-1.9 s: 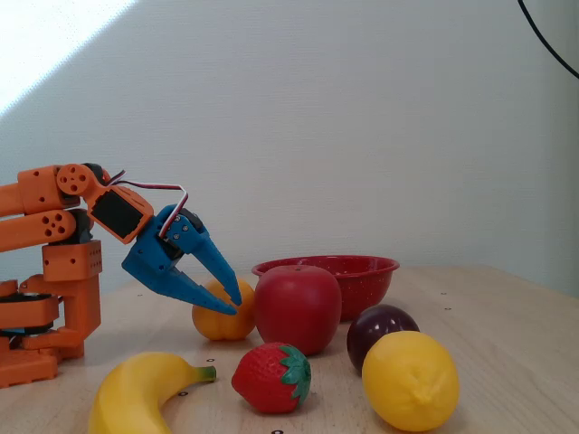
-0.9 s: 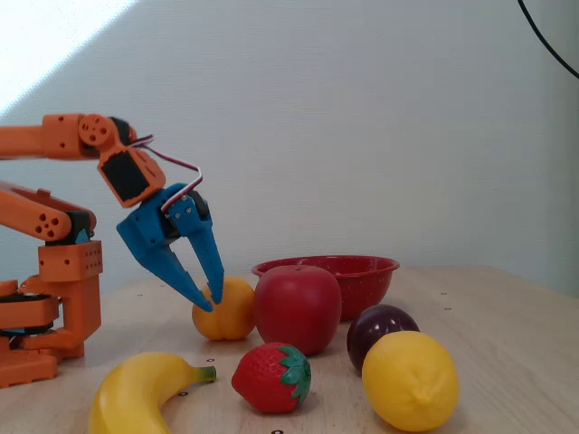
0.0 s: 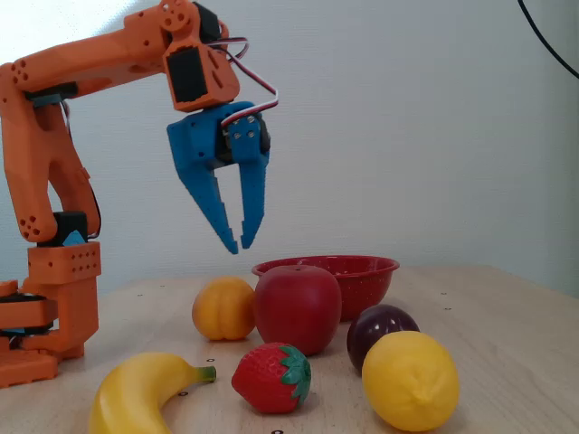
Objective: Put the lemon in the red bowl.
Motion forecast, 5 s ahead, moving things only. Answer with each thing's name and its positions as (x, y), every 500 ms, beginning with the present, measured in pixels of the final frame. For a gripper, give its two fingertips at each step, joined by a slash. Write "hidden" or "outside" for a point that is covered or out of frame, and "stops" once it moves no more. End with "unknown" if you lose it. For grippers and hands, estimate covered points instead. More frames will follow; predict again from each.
blue robot gripper: (236, 253)/(245, 248) (262, 269)/(273, 266) (269, 307)/(333, 306) (276, 324)/(429, 261) (288, 358)/(469, 267) (307, 396)/(492, 300) (327, 425)/(510, 328) (346, 427)/(523, 321) (354, 429)/(528, 322) (356, 429)/(517, 348) (359, 429)/(495, 382)

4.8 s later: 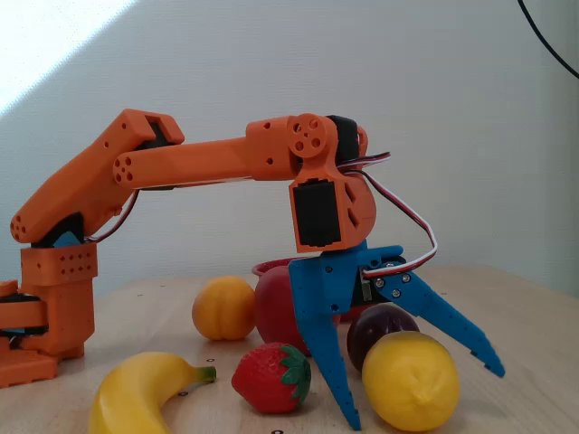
yellow lemon: (411, 381) (404, 381) (409, 382) (391, 380) (354, 256) (329, 203) (312, 195) (307, 218) (320, 287) (347, 284) (348, 284)
blue robot gripper: (358, 429)/(503, 375) (359, 429)/(484, 393) (368, 425)/(480, 392) (346, 414)/(455, 392) (315, 292)/(416, 264) (299, 236)/(382, 205) (291, 225)/(351, 191) (289, 240)/(340, 206) (296, 296)/(356, 263) (315, 218)/(320, 212) (280, 215)/(285, 206)

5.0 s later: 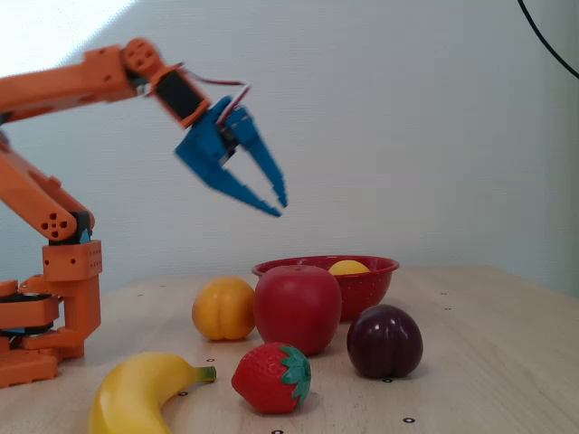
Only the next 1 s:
blue robot gripper: (280, 215)/(285, 206) (264, 254)/(268, 245) (248, 292)/(252, 283)

